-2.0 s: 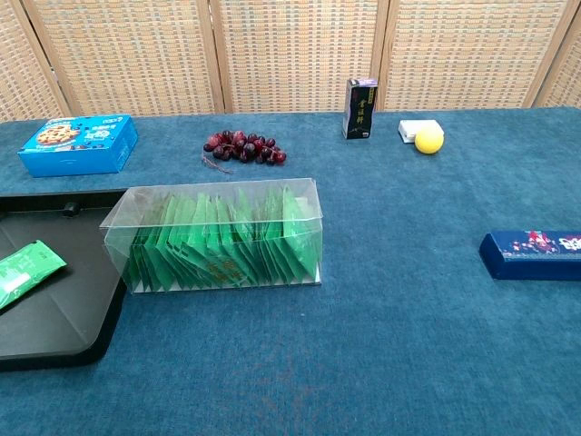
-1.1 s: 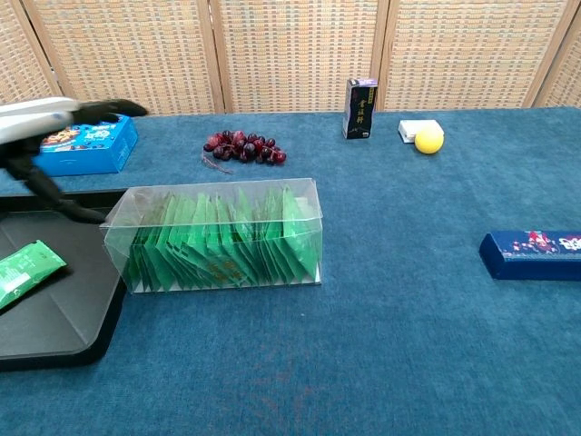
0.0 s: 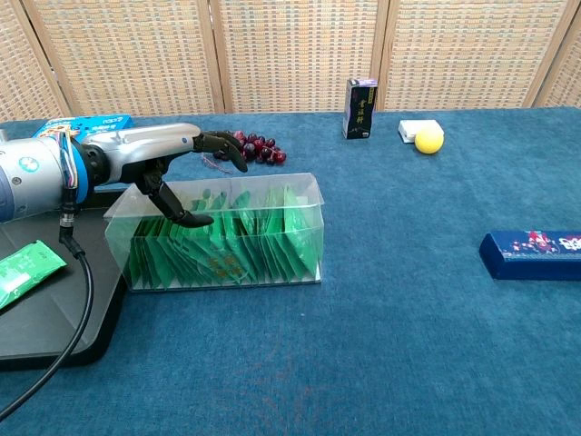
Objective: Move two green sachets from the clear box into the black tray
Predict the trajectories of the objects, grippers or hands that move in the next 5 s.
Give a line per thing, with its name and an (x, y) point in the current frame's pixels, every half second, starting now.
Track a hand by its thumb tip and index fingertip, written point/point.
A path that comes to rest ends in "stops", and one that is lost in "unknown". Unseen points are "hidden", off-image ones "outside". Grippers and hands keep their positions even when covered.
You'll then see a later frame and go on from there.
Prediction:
clear plastic box lid: (218, 195) (214, 172) (216, 148) (218, 146) (220, 145) (221, 147) (219, 146) (221, 150) (225, 158) stops
five-fingered robot hand: (212, 221)/(245, 171) (204, 176)/(235, 156) (190, 128)/(218, 124) (176, 142)/(200, 148) (173, 149)/(188, 163) (171, 151)/(187, 168) (161, 143)/(185, 156) (147, 119)/(174, 120) (154, 120)/(175, 110) (194, 163)/(217, 141) (199, 193)/(218, 173)

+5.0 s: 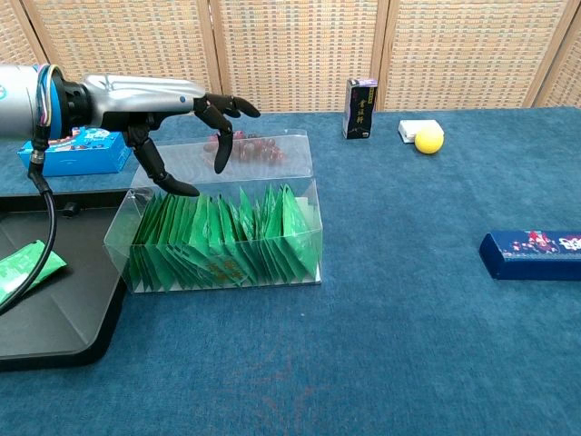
green sachet: (232, 239) (232, 239) (232, 239) (232, 239) (232, 239) (234, 239) (236, 238) (239, 233) (233, 201) (209, 126) (73, 152)
five-fingered robot hand: (199, 193)/(218, 173) (199, 199)/(214, 179) (209, 194)/(220, 183) (213, 199)/(223, 188) (218, 203)/(228, 193) (219, 202)/(228, 196) (224, 194)/(228, 195) (227, 185)/(231, 187) (221, 151)/(225, 151) (182, 76)/(186, 74) (30, 105)/(36, 103)

